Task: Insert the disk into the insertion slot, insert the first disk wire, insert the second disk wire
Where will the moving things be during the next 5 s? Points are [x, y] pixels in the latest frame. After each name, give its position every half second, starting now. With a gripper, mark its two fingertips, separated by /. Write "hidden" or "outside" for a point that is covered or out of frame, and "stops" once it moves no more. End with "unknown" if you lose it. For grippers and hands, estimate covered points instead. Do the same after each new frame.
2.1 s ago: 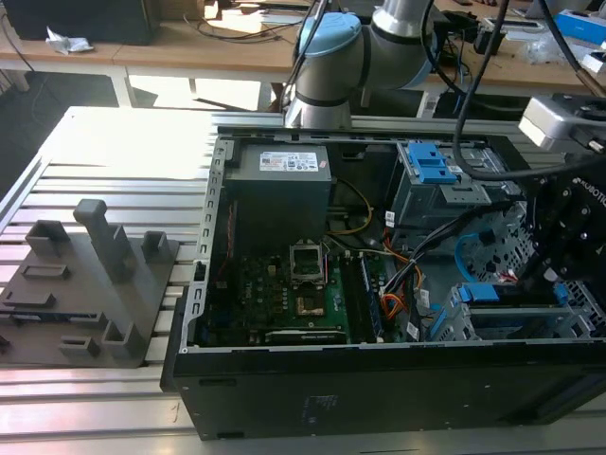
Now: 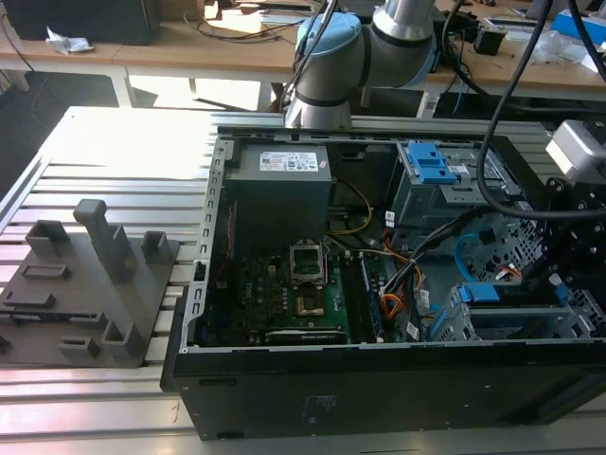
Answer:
gripper: [532, 277]/[536, 284] [532, 279]/[536, 286] [532, 279]/[536, 287] [530, 273]/[540, 292] [537, 264]/[547, 282] [540, 270]/[541, 271] [539, 275]/[539, 275] [537, 277]/[537, 278] [533, 279]/[534, 280] [540, 272]/[540, 272] [558, 252]/[558, 252]

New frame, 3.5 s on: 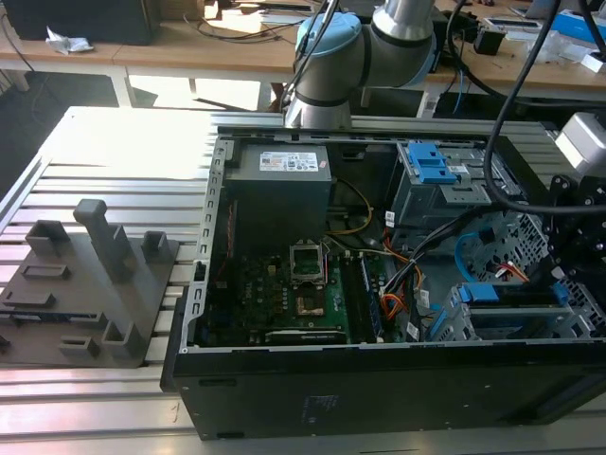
gripper: [537, 277]/[537, 278] [533, 279]/[534, 280] [540, 272]/[540, 272] [558, 252]/[558, 252] [563, 245]/[564, 246] [564, 245]/[564, 245] [564, 245]/[564, 245] [564, 245]/[564, 245] [561, 245]/[561, 245] [554, 245]/[555, 245] [544, 245]/[545, 245]

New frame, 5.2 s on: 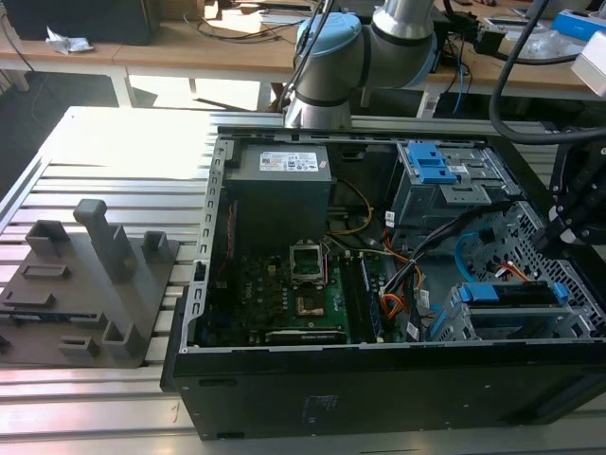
gripper: [543, 245]/[543, 245] [537, 245]/[538, 245] [533, 245]/[533, 245] [526, 245]/[527, 245] [516, 241]/[517, 241] [506, 227]/[507, 227] [502, 222]/[502, 222] [502, 225]/[502, 225] [502, 228]/[502, 229] [502, 229]/[503, 229] [498, 225]/[506, 233]

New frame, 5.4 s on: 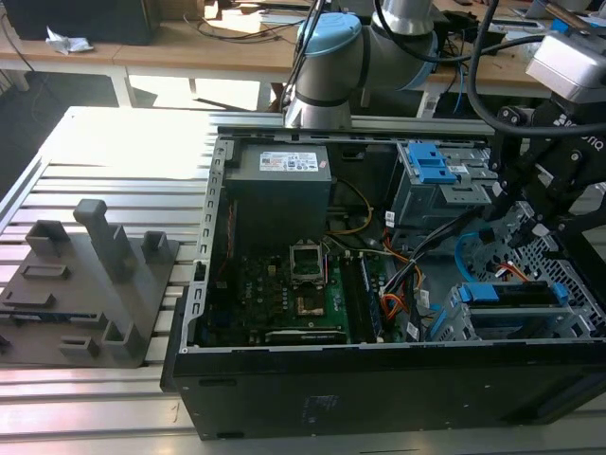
gripper: [491, 217]/[514, 240] [487, 217]/[510, 240] [476, 212]/[498, 235] [469, 202]/[490, 224] [468, 207]/[492, 227] [465, 214]/[490, 234] [462, 222]/[487, 241] [465, 229]/[491, 247] [465, 232]/[491, 250] [472, 237]/[483, 245] [475, 240]/[480, 243]

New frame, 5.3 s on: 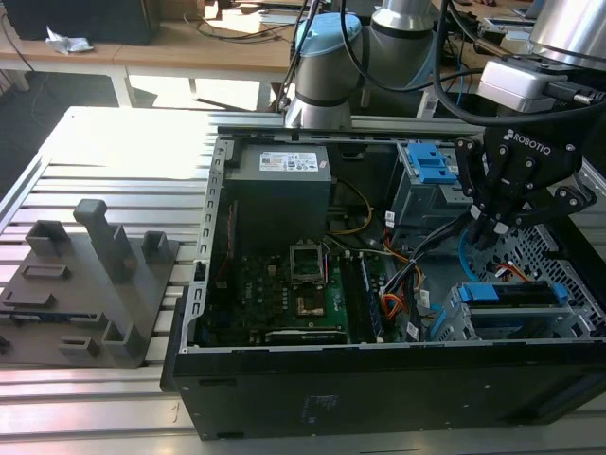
gripper: [475, 240]/[480, 243] [475, 240]/[480, 243] [475, 239]/[479, 242] [474, 241]/[477, 244] [476, 250]/[480, 254] [478, 257]/[482, 260] [476, 255]/[480, 258] [471, 249]/[475, 253] [472, 251]/[475, 255] [474, 256]/[477, 260] [475, 258]/[478, 262]

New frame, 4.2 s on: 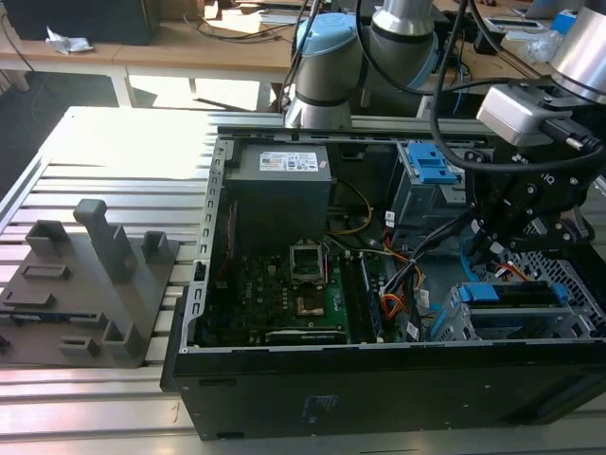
blue SATA data cable: [466, 261] [468, 261] [469, 261] [471, 261] [473, 262] [477, 263] [480, 264] stops
gripper: [473, 253]/[476, 257] [474, 257]/[477, 261] [476, 259]/[480, 263] [480, 262]/[483, 266] [484, 268]/[488, 272] [490, 279]/[493, 283] [495, 285]/[498, 290] [497, 285]/[501, 290] [501, 283]/[505, 287] stops

